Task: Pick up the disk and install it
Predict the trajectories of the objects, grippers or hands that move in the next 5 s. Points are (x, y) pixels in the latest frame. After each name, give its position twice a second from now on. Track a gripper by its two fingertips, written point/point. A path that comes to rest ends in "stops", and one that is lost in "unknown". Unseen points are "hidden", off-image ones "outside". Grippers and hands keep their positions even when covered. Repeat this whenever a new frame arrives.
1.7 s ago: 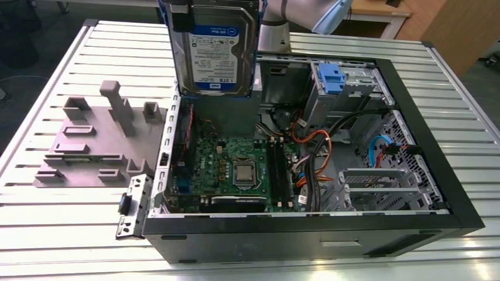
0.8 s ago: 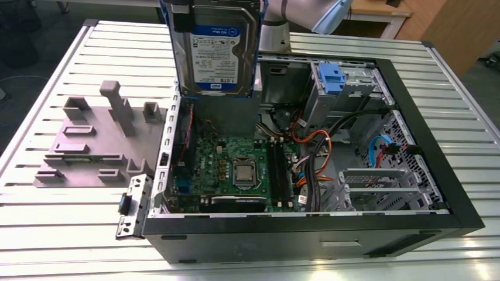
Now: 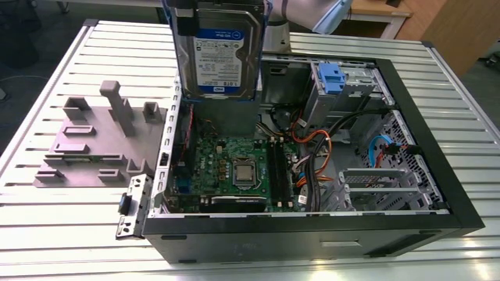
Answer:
hard disk in blue caddy: (220, 50) (231, 52) (240, 53) (246, 54) (247, 55) (248, 55) (252, 55) (257, 55) (263, 56) (268, 56) (274, 57)
gripper: (191, 21)/(188, 34) (203, 23)/(202, 36) (215, 25)/(214, 38) (218, 26)/(217, 38) (219, 27)/(219, 40) (219, 27)/(219, 40) (224, 28)/(223, 40) (234, 28)/(234, 41) (244, 29)/(245, 42) (249, 30)/(250, 42) (250, 30)/(251, 42)

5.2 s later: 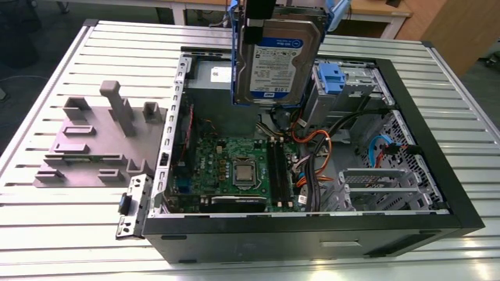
hard disk in blue caddy: (276, 57) (277, 57) (277, 58) (277, 59) (277, 59) (278, 61) (279, 65) (279, 71) (281, 76) stops
gripper: (250, 30)/(251, 42) (251, 30)/(252, 42) (251, 31)/(252, 43) (251, 32)/(252, 44) (251, 32)/(252, 45) (251, 33)/(252, 46) (251, 37)/(252, 50) (252, 45)/(253, 59) (252, 49)/(253, 64) stops

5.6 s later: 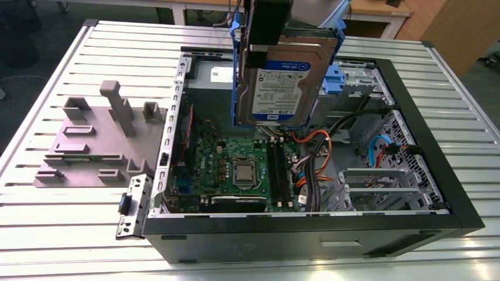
hard disk in blue caddy: (281, 79) (282, 81) (288, 84) (297, 89) (314, 92) (330, 94) (339, 100) (347, 107) (355, 114) (365, 119) (375, 123)
gripper: (252, 50)/(253, 65) (252, 51)/(254, 66) (254, 57)/(256, 72) (268, 61)/(270, 77) (287, 64)/(291, 79) (304, 66)/(308, 82) (310, 74)/(314, 90) (316, 83)/(321, 101) (330, 88)/(336, 105) (338, 94)/(344, 112) (348, 100)/(355, 118)

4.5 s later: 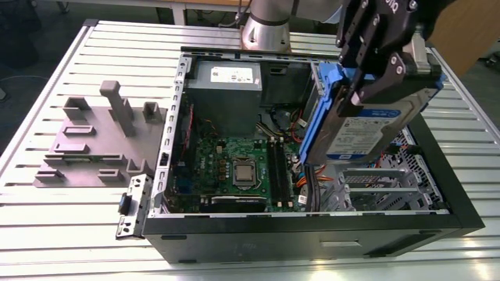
hard disk in blue caddy: (365, 119) (375, 123) (387, 127) (396, 129) (402, 132) (408, 134) (410, 137) (411, 139) (411, 141) stops
gripper: (338, 94)/(344, 112) (348, 100)/(355, 118) (363, 102)/(371, 121) (373, 105)/(382, 123) (379, 108)/(388, 127) (386, 111)/(395, 130) (392, 113)/(401, 132) (394, 116)/(403, 134) (395, 118)/(404, 136) stops

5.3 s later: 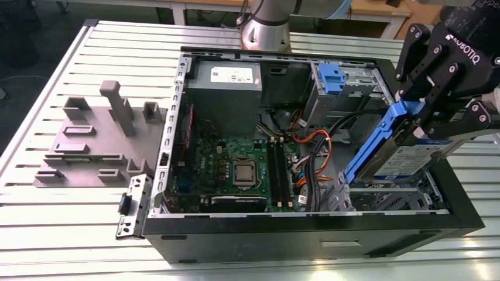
hard disk in blue caddy: (409, 145) (408, 147) (407, 149) (405, 151) (403, 155) (401, 158) (398, 162) (395, 165) (392, 168) (390, 171) (387, 174)
gripper: (394, 122)/(403, 141) (393, 124)/(402, 142) (391, 126)/(401, 144) (389, 129)/(398, 147) (387, 132)/(396, 150) (384, 136)/(392, 154) (381, 140)/(389, 158) (378, 144)/(386, 162) (376, 148)/(383, 166) (373, 151)/(380, 169) (371, 155)/(377, 172)

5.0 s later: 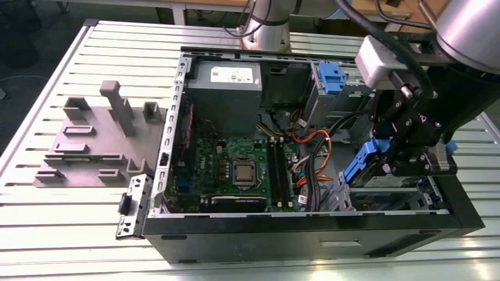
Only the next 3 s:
hard disk in blue caddy: (387, 174) (385, 177) (384, 178) (377, 186) (370, 194) stops
gripper: (371, 155)/(377, 172) (368, 158)/(375, 175) (366, 161)/(372, 178) (366, 161)/(373, 178) (365, 156)/(374, 182) (365, 157)/(374, 182) (365, 166)/(369, 178)

